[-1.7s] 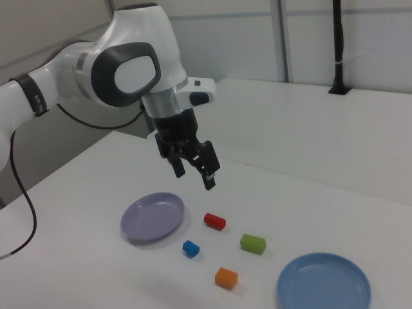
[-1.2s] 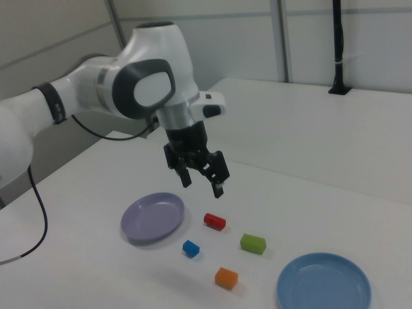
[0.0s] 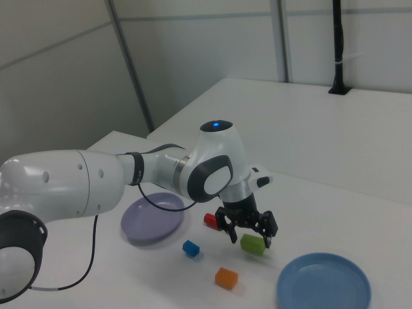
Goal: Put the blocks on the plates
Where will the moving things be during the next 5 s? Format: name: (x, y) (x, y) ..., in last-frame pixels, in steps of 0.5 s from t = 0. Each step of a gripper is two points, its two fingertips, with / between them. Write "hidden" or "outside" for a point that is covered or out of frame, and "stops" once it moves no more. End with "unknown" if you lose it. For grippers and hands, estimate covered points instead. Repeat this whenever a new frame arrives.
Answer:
green block: (253, 244) (255, 240) (257, 236) (271, 249) (289, 266) (306, 284) stops
orange block: (227, 278) (227, 278) (227, 278) (227, 278) (227, 278) (227, 278) (227, 278) (226, 278) (226, 278) (230, 278) (264, 281)
gripper: (268, 246)/(237, 242) (267, 247)/(238, 242) (265, 244)/(244, 240) (302, 248)/(278, 241) (329, 288)/(304, 277) (320, 290)/(294, 279) (311, 280)/(277, 265) (259, 270)/(227, 257) (242, 281)/(211, 271) (236, 284)/(218, 278) (275, 274)/(256, 266)

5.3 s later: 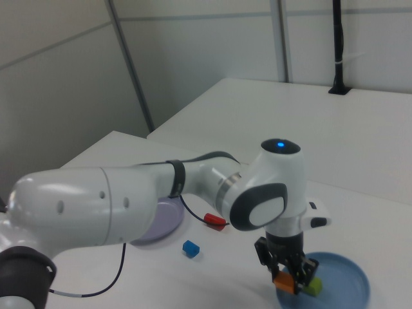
orange block: (286, 283) (291, 286) (296, 290) (299, 292) stops
red cylinder block: (215, 221) (215, 221) (215, 221) (215, 221) (215, 221) (213, 217) (211, 209) (208, 202) (190, 203) (168, 206) (161, 212)
gripper: (296, 291)/(277, 281) (308, 300)/(289, 289) (310, 282)/(277, 264) (239, 226)/(213, 214) (234, 220)/(210, 210) (222, 220)/(198, 211) (224, 225)/(203, 217) (222, 211)/(205, 206) (176, 196)/(160, 192) (172, 210)/(156, 207) (170, 214)/(151, 211)

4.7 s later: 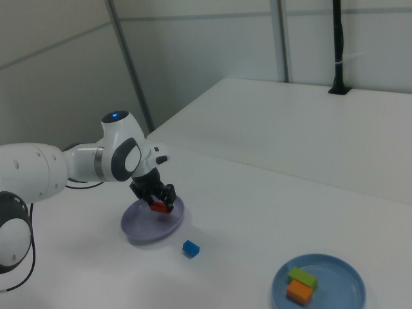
blue cube: (191, 248) (191, 248) (191, 248) (191, 248) (192, 248) (193, 247) (180, 240) (162, 232) (144, 223) (146, 227) (146, 227)
gripper: (170, 210)/(154, 207) (171, 214)/(148, 210) (191, 221)/(169, 214) (203, 246)/(178, 238) (206, 255)/(186, 249) (202, 254)/(191, 251) (187, 228)/(176, 225) (153, 213)/(143, 212) (153, 226)/(142, 225) (160, 222)/(137, 220) (186, 210)/(163, 207)

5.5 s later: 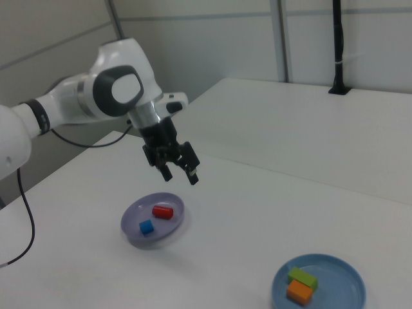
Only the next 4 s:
gripper: (194, 184)/(171, 181) (195, 176)/(169, 172) (195, 175)/(168, 167) (186, 173)/(159, 163) (188, 177)/(160, 167) (185, 180)/(158, 169) (168, 173)/(141, 165) stops

